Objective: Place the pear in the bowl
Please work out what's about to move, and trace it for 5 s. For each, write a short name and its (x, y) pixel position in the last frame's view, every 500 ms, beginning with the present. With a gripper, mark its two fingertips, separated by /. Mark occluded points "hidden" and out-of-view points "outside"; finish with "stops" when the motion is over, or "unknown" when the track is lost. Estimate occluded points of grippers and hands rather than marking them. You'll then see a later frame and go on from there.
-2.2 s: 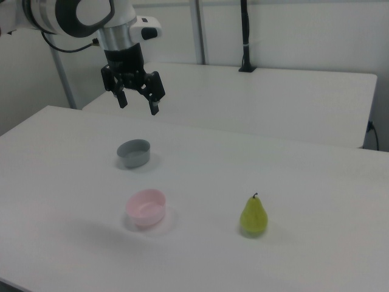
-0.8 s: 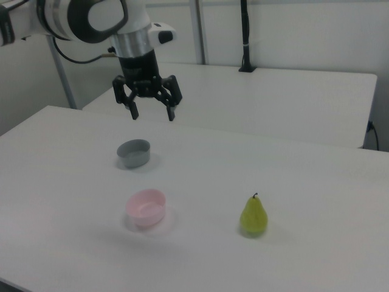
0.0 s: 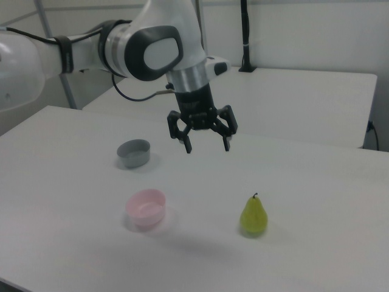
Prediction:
green pear: (253, 217) (253, 217) (253, 217) (253, 217) (253, 217) (248, 209) (240, 194) (231, 180) (204, 167) (171, 154) (137, 141)
gripper: (227, 149)/(192, 152) (249, 178)/(213, 177) (261, 192)/(227, 189) (271, 200)/(238, 197) (273, 207)/(241, 204) (265, 214)/(243, 212) (264, 213)/(243, 212) (249, 187)/(228, 186) (209, 151)/(187, 151) (182, 135)/(161, 135) (146, 136)/(125, 134)

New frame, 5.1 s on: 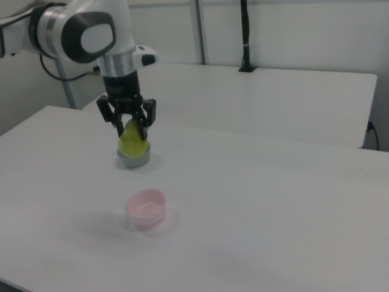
green pear: (133, 139) (138, 159) (143, 179) (148, 197) (147, 202) (146, 203) stops
gripper: (144, 138)/(124, 136) (145, 168)/(126, 166) (156, 186)/(138, 184) (157, 197)/(139, 195) (157, 199)/(138, 196) (163, 190)/(135, 187) (165, 158)/(135, 156) (163, 130)/(132, 128) (160, 121)/(130, 116) (159, 119)/(129, 114) (158, 116)/(129, 111)

